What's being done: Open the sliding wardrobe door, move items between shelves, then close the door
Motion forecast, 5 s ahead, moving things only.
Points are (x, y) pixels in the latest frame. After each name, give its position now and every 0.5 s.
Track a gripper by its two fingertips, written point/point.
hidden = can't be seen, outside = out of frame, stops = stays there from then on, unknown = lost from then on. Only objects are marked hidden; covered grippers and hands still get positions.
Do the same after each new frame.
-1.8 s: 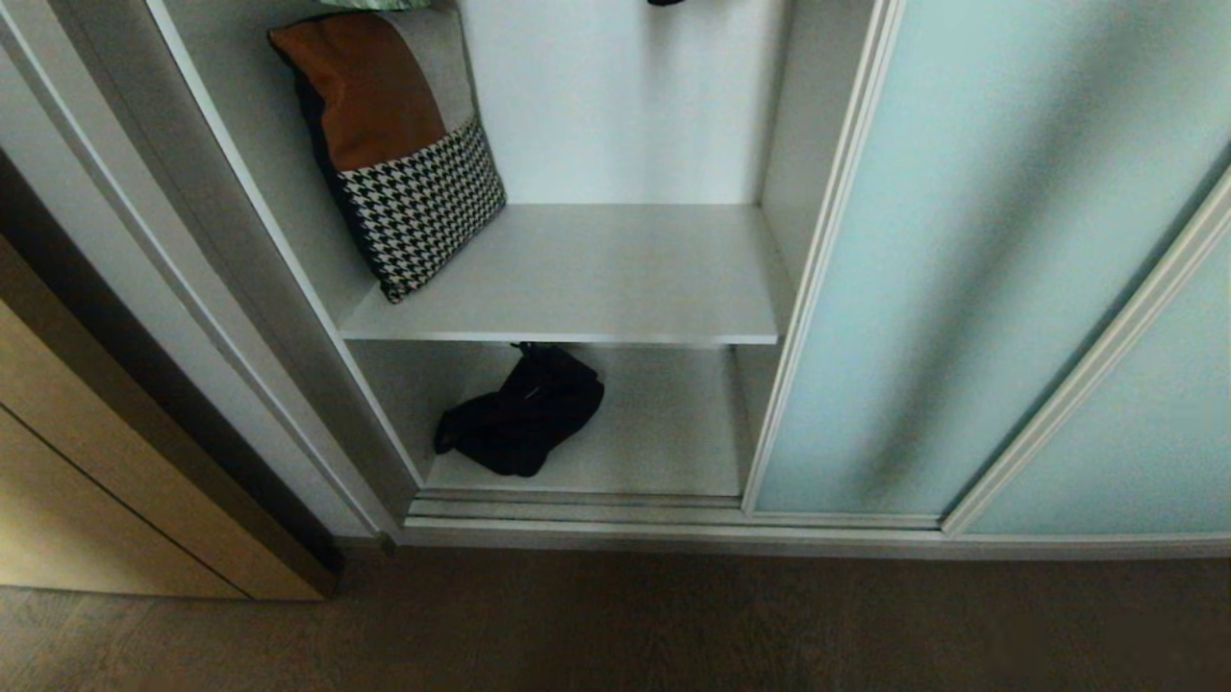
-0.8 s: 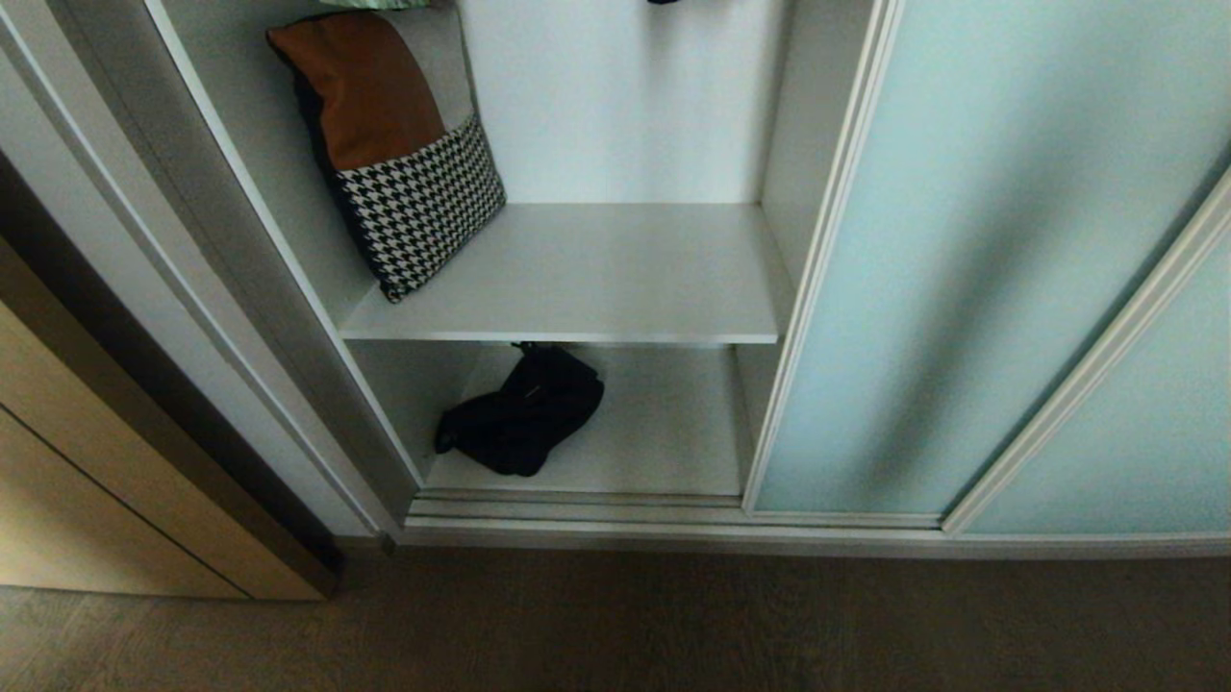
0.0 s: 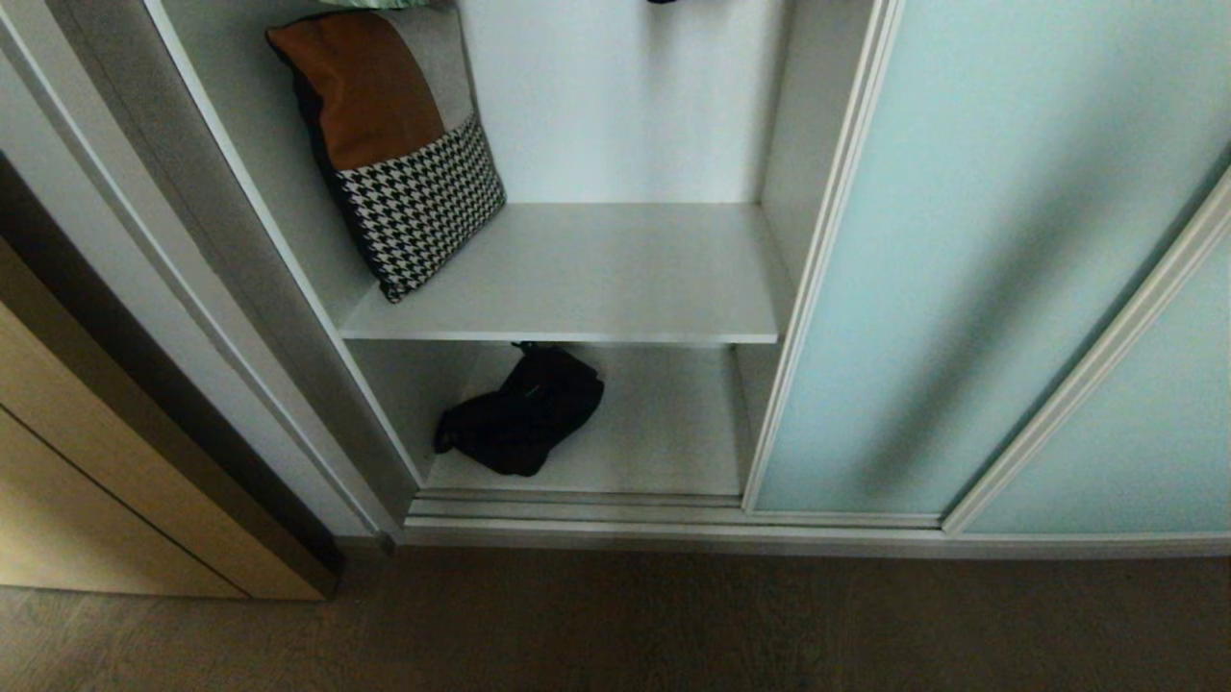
frosted glass sliding wardrobe door: (1142, 419) (1142, 419) (1142, 419) (1142, 419) (1142, 419) (1142, 419) (1138, 408) (1126, 381) (1115, 353) (1066, 302) (968, 260)
robot's right gripper: outside outside outside outside (1210, 234)/(1210, 236) (1195, 248)/(1196, 249) (1178, 246)/(1179, 247) (1140, 247)/(1141, 248) (1075, 232)/(1075, 233) (951, 228)/(951, 228) (904, 204)/(905, 205)

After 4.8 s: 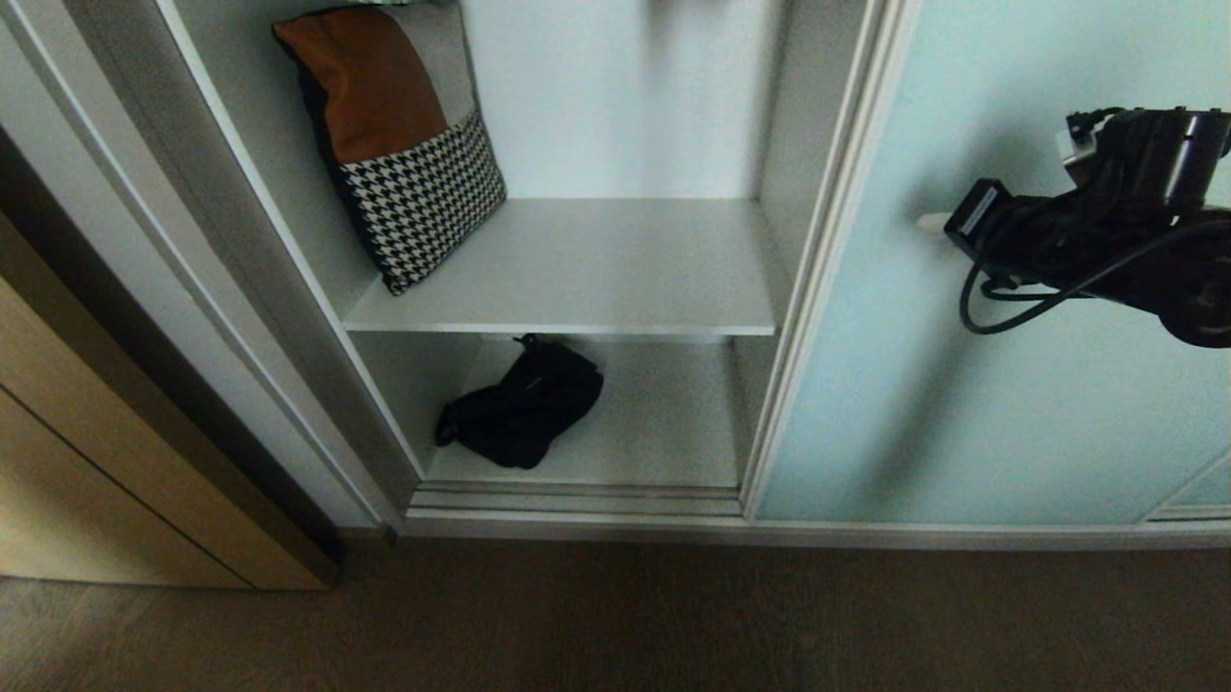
frosted glass sliding wardrobe door: (1029, 265) (876, 252) (723, 238) (612, 227) (669, 225) (727, 224) (739, 222) (697, 221) (659, 222) (636, 223) (630, 223)
robot's right gripper: (901, 213)/(901, 214) (948, 191)/(949, 192) (1000, 183)/(1000, 184) (971, 194)/(972, 195) (985, 196)/(986, 197) (978, 188)/(979, 189) (943, 182)/(944, 183) (1019, 130)/(1020, 131) (1171, 93)/(1172, 94) (1080, 191)/(1081, 192) (998, 207)/(999, 208)

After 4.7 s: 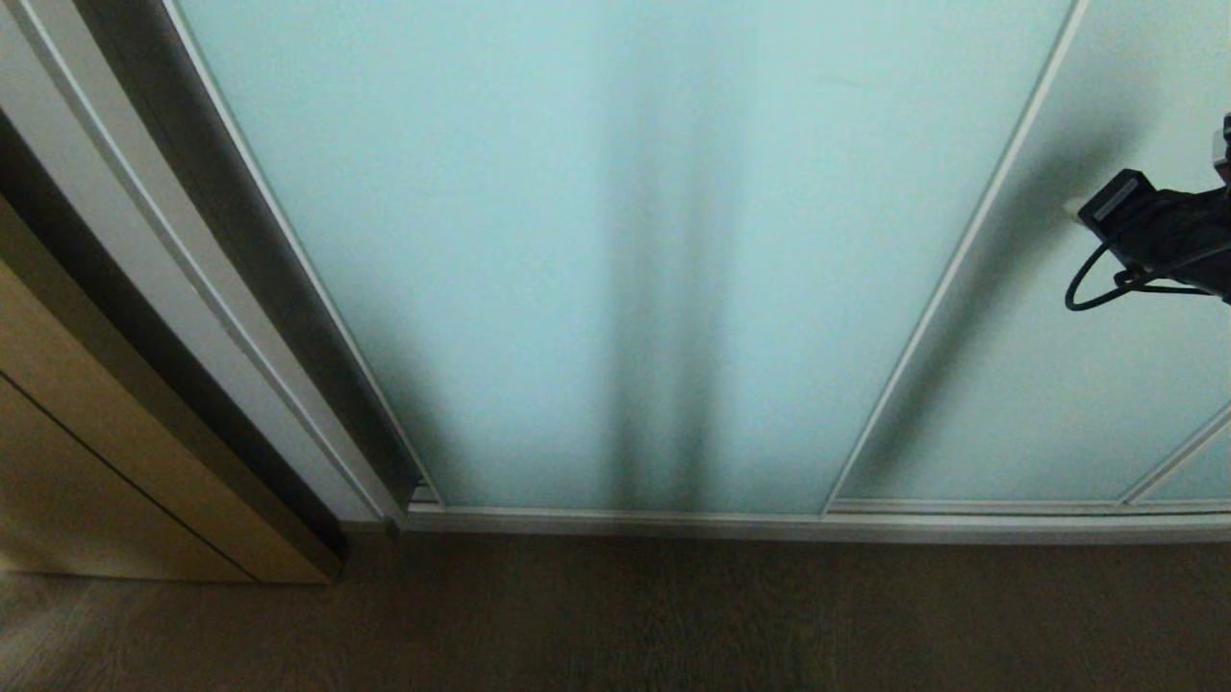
frosted glass sliding wardrobe door: (631, 223) (629, 223) (625, 223) (620, 223) (598, 224) (577, 225) stops
robot's right gripper: (1046, 199)/(1047, 200) (980, 205)/(980, 206) (952, 201)/(953, 202) (941, 204)/(942, 205) (931, 195)/(932, 196) (973, 181)/(974, 182) (1128, 109)/(1129, 109) outside outside outside outside

